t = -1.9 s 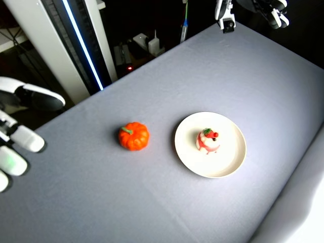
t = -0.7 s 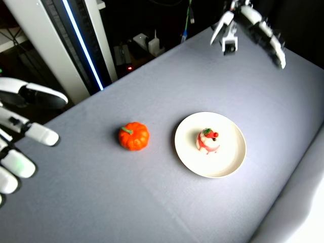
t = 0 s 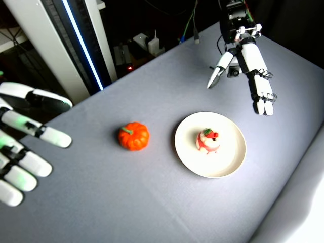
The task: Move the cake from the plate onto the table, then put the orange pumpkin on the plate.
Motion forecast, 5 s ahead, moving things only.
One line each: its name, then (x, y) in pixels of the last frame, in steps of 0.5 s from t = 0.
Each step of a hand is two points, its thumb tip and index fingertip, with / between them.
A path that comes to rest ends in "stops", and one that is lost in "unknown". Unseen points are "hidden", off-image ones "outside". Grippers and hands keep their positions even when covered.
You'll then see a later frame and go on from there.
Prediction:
small strawberry cake: (208, 141) (208, 141) (208, 141) (208, 141) (208, 141) (210, 141) (212, 142) (205, 137) (212, 121) (220, 105) (231, 89)
left hand: (71, 106)/(70, 142) (75, 105)/(80, 142) (77, 106)/(84, 143) (77, 107)/(87, 140) (78, 107)/(88, 140) (77, 110)/(88, 142) (77, 111)/(88, 143) (76, 112)/(87, 145) (78, 112)/(88, 146) (79, 112)/(90, 148) (81, 111)/(93, 148)
right hand: (208, 88)/(261, 114) (213, 103)/(251, 132) (210, 114)/(243, 146) (204, 121)/(238, 154) (199, 127)/(231, 158) (204, 132)/(219, 153) (207, 132)/(222, 153) (199, 127)/(214, 150) (209, 111)/(224, 134) (221, 94)/(235, 117) (231, 78)/(245, 97)

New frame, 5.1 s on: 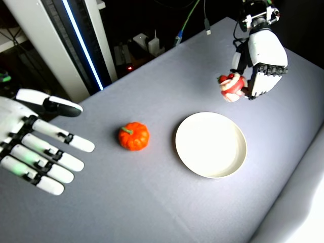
small strawberry cake: (232, 87) (228, 75) (229, 72) (228, 88) (227, 104) (227, 106) stops
left hand: (81, 110)/(93, 148) (81, 111)/(95, 145) (83, 109)/(96, 145) (83, 109)/(95, 145) (83, 110)/(95, 146) (93, 111)/(112, 138) (104, 113)/(132, 130) (114, 114)/(149, 122) (114, 115)/(151, 126) (115, 115)/(154, 126) (117, 116)/(159, 121)
right hand: (232, 76)/(246, 95) (229, 64)/(241, 81) (229, 62)/(242, 78) (223, 65)/(249, 84) (216, 68)/(255, 90) (220, 60)/(265, 78) (224, 50)/(276, 65) (229, 41)/(286, 54) (228, 41)/(287, 53) (227, 41)/(287, 52) (225, 41)/(285, 53)

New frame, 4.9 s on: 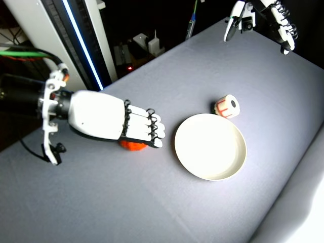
orange pumpkin: (134, 136) (134, 136) (134, 136) (134, 136) (134, 136) (133, 136) (134, 132) (147, 123) (150, 129) (158, 129) (168, 127)
left hand: (117, 115)/(159, 119) (117, 119)/(158, 126) (116, 123)/(157, 133) (117, 125)/(155, 136) (120, 127)/(152, 136) (120, 128)/(149, 136) (121, 124)/(150, 132) (132, 115)/(165, 120) (132, 120)/(172, 125) (139, 121)/(183, 124) (147, 121)/(195, 119)
right hand: (225, 41)/(285, 53) (224, 42)/(284, 54) (224, 43)/(284, 55) (223, 43)/(283, 56) (223, 43)/(282, 57) (224, 44)/(280, 58) (223, 46)/(277, 60) (222, 47)/(275, 61) (223, 48)/(277, 61) (222, 49)/(276, 62) (220, 50)/(275, 63)

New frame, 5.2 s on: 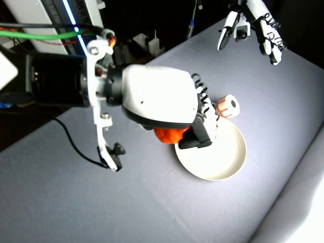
orange pumpkin: (172, 126) hidden hidden hidden (199, 127) hidden hidden hidden hidden hidden hidden
left hand: (151, 121)/(200, 117) (162, 133)/(202, 133) (176, 134)/(211, 137) (185, 127)/(218, 124) (186, 126)/(221, 117) (186, 129)/(222, 121) (187, 131)/(226, 128) (194, 119)/(231, 114) (195, 117)/(231, 112) (194, 120)/(227, 116) (191, 127)/(224, 126)
right hand: (219, 50)/(274, 64) (219, 50)/(276, 63) (218, 52)/(275, 65) (219, 55)/(273, 69) (217, 57)/(271, 71) (216, 59)/(270, 74) (214, 61)/(270, 76) (215, 61)/(269, 76) (214, 62)/(268, 79) (213, 63)/(264, 77) (209, 63)/(252, 68)

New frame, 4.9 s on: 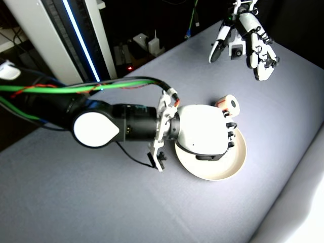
left hand: (191, 127)/(224, 125) (191, 129)/(225, 130) (191, 126)/(225, 125) (191, 123)/(228, 123) (191, 120)/(235, 122) (190, 118)/(242, 121) (191, 115)/(246, 120) (195, 112)/(246, 120) (198, 110)/(245, 119) (186, 112)/(233, 128) (174, 114)/(221, 137)
right hand: (210, 63)/(253, 68) (207, 65)/(249, 69) (199, 69)/(237, 74) (194, 72)/(231, 77) (194, 72)/(230, 77) (193, 73)/(229, 78) (199, 68)/(239, 73) (215, 54)/(267, 60) (231, 41)/(294, 48) (228, 42)/(287, 43) (225, 44)/(279, 39)

